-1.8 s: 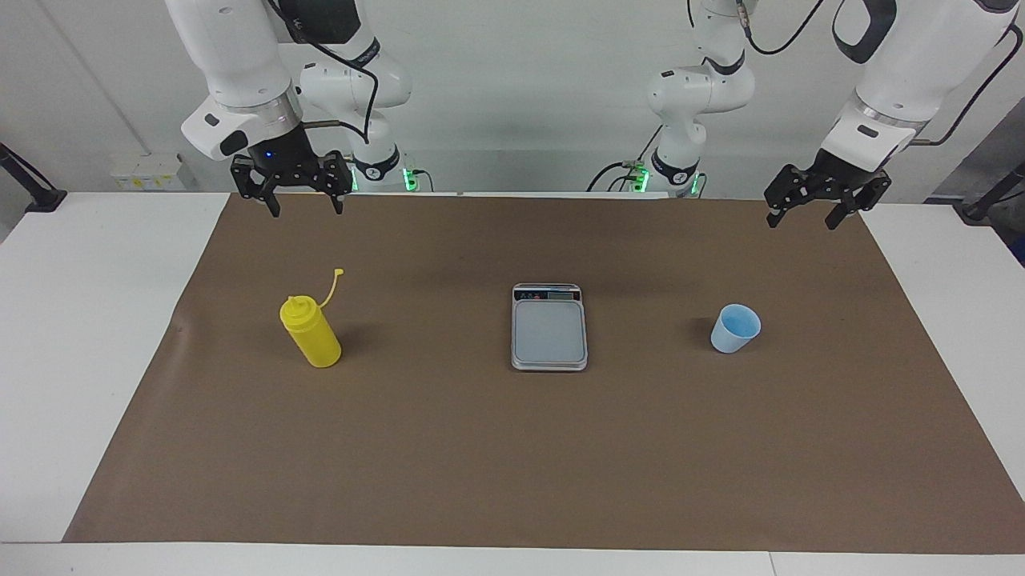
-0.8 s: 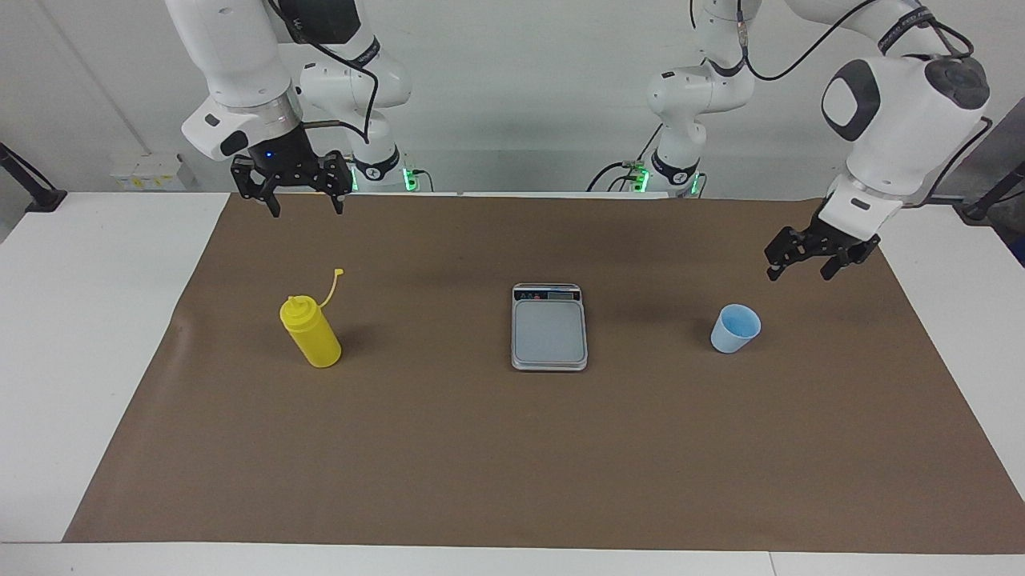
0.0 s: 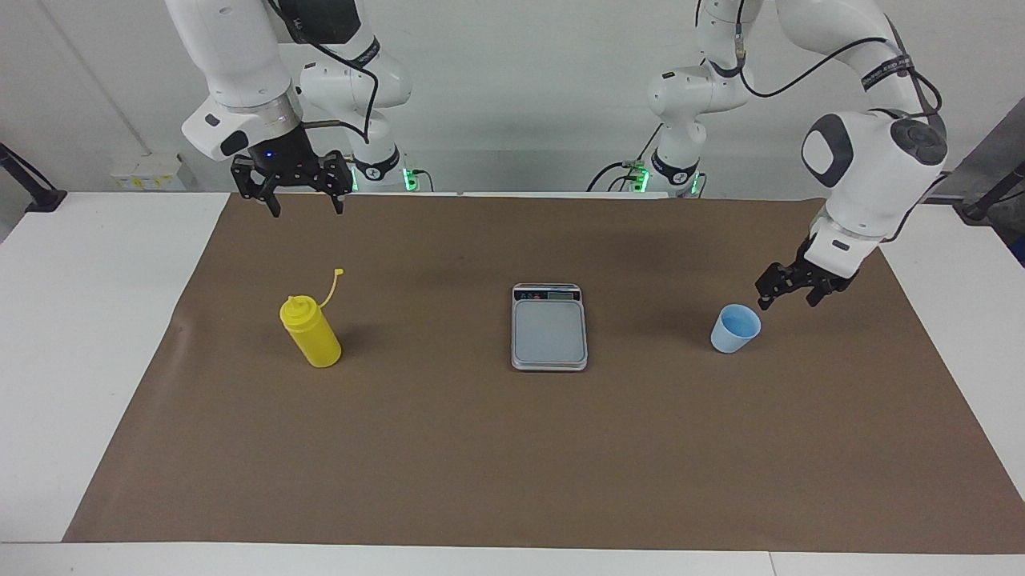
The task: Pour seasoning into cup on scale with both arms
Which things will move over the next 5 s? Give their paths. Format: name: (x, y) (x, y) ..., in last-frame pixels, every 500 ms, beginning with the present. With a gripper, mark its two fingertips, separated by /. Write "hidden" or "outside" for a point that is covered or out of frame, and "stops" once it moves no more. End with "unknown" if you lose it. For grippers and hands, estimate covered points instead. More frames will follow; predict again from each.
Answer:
light blue cup: (735, 328) (735, 328) (735, 328) (738, 329) (727, 319) (649, 310) (574, 317) (552, 325) stops
robot's left gripper: (753, 326)/(791, 316) (739, 327)/(775, 316) (744, 328)/(760, 323) (759, 327)/(760, 327) (758, 314)/(760, 314) (664, 311)/(665, 310) (582, 315)/(584, 314) (568, 325)/(570, 324) (568, 328)/(570, 327) (558, 330)/(588, 324) (615, 316)/(662, 308)
robot's right gripper: (279, 212)/(337, 209) (276, 212)/(335, 210) (276, 212)/(334, 210) (270, 212)/(328, 211) (270, 212)/(328, 211) (269, 212)/(327, 211) (269, 212)/(327, 211) (267, 212)/(324, 210) (262, 212)/(320, 211) (232, 215)/(290, 218) (217, 251)/(265, 267)

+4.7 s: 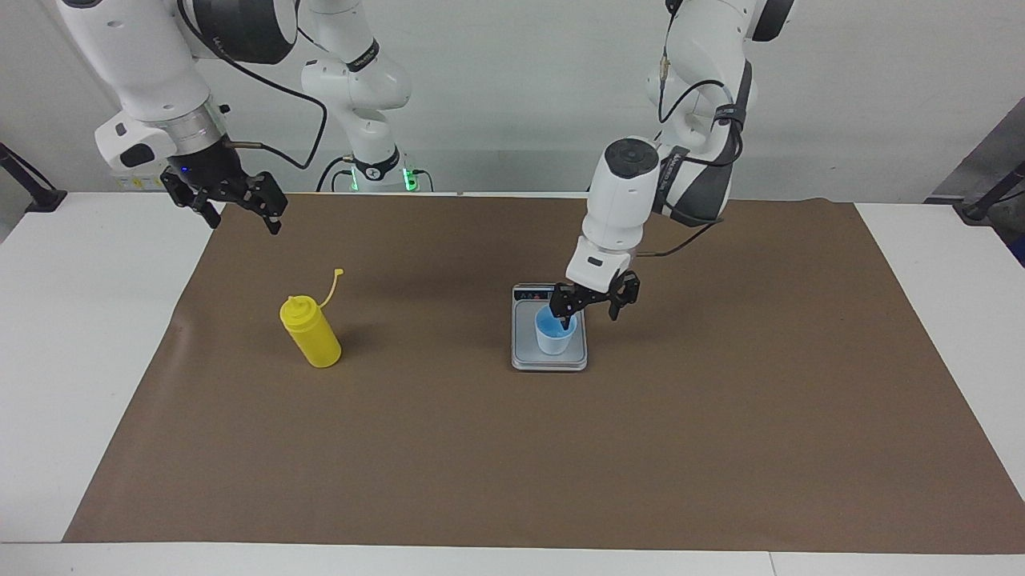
yellow squeeze bottle: (311, 331) (311, 331) (311, 331) (311, 331) (311, 331) (311, 331) (314, 330) (312, 331) (344, 339) (405, 351) (449, 368)
robot's left gripper: (567, 328)/(609, 319) (645, 307)/(694, 300) (722, 272)/(776, 269) (754, 249)/(809, 248) (778, 229)/(835, 230) (771, 231)/(827, 231) stops
robot's right gripper: (218, 224)/(274, 230) (219, 274)/(263, 294) (235, 307)/(265, 337) (257, 326)/(280, 358) (275, 324)/(291, 358) (300, 324)/(311, 360) (315, 317)/(322, 354) (319, 326)/(322, 350) (345, 335)/(345, 358) (415, 344)/(414, 368) (452, 366)/(451, 387)

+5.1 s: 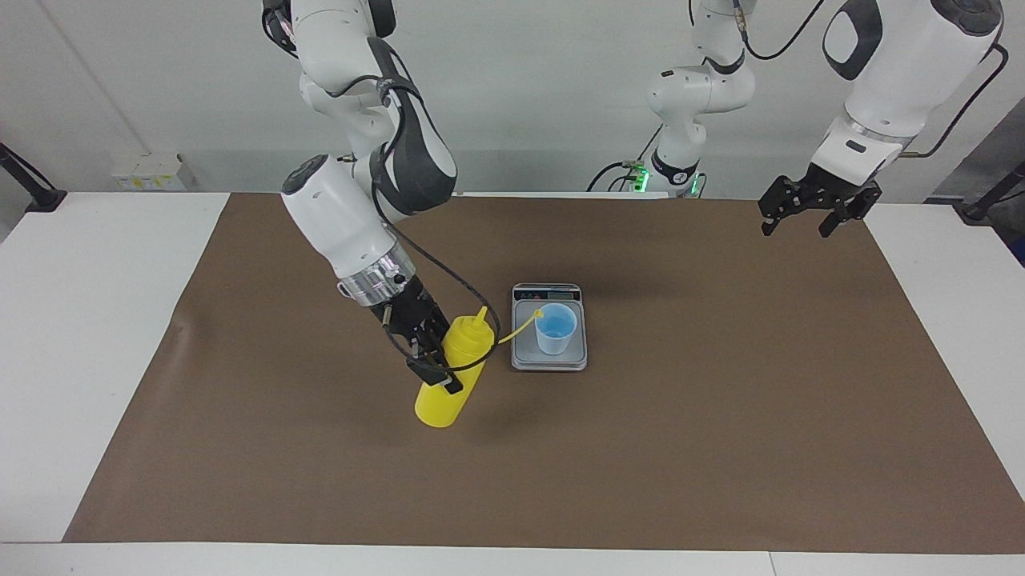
yellow squeeze bottle: (455, 371) (473, 378) (492, 380) (497, 387) (509, 394) (520, 395) (525, 393) (529, 392) (523, 398) (499, 408) (481, 408)
robot's right gripper: (458, 370)/(456, 390) (486, 384)/(483, 396) (504, 383)/(508, 388) (505, 403)/(513, 404) (517, 399)/(529, 398) (519, 400)/(534, 397) (521, 399)/(537, 396) (526, 398)/(542, 395) (520, 403)/(536, 400) (496, 417)/(512, 416) (475, 412)/(492, 412)

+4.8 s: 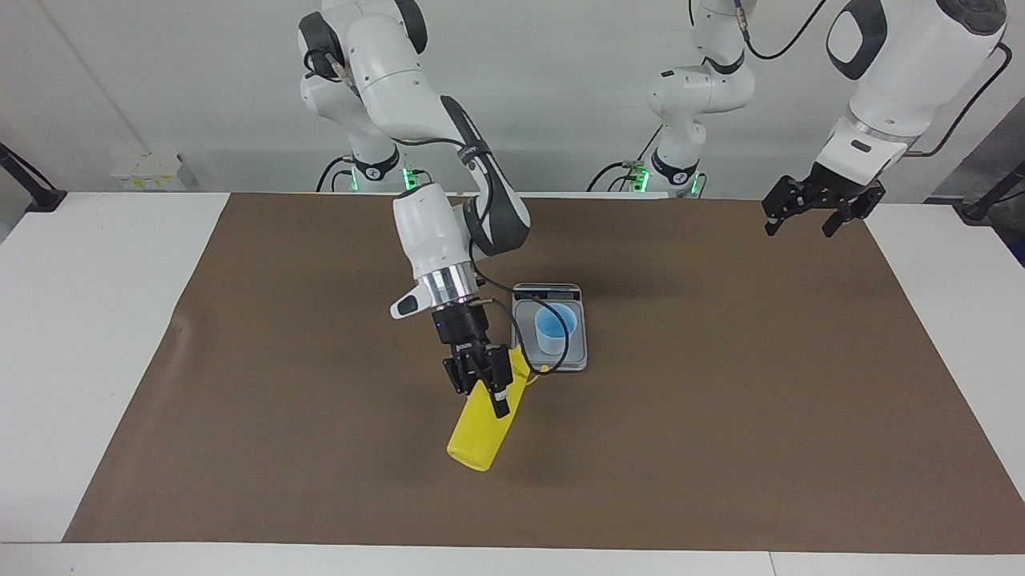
yellow squeeze bottle: (489, 411) (472, 404) (437, 396) (417, 389) (380, 363) (355, 343) (322, 337) (296, 335) (279, 334) (260, 334) (253, 335)
robot's right gripper: (485, 416)/(502, 416) (469, 409)/(486, 410) (434, 401)/(450, 404) (393, 382)/(410, 388) (364, 354)/(378, 364) (330, 323)/(339, 338) (311, 320)/(315, 338) (304, 334)/(305, 353) (284, 329)/(281, 350) (253, 302)/(247, 342) (222, 286)/(222, 323)

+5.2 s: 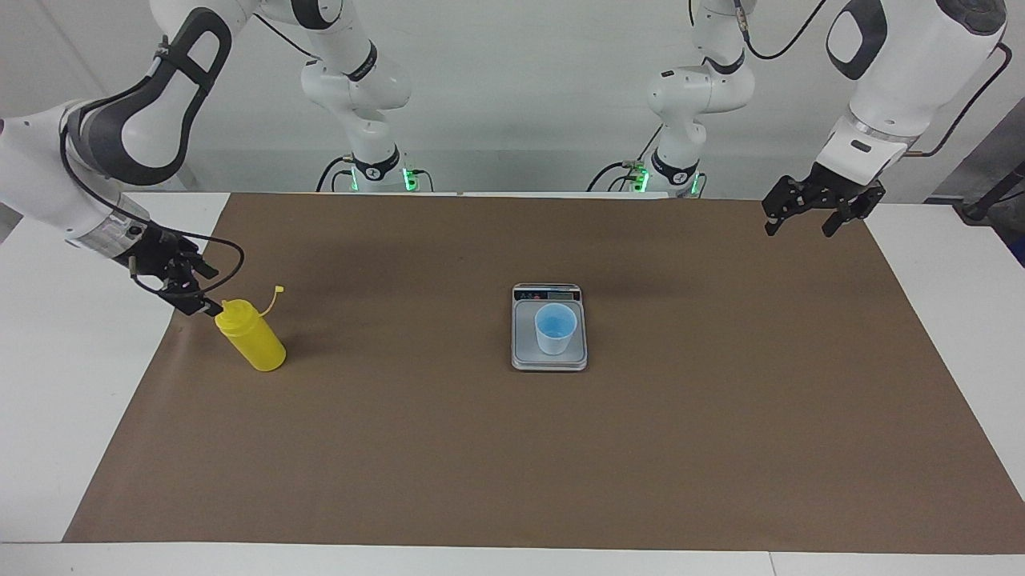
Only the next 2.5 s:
robot's right gripper: (214, 277)/(218, 312) (235, 271)/(266, 296) (242, 255)/(287, 271) (234, 252)/(280, 268) (224, 250)/(272, 263) (219, 225)/(268, 236)

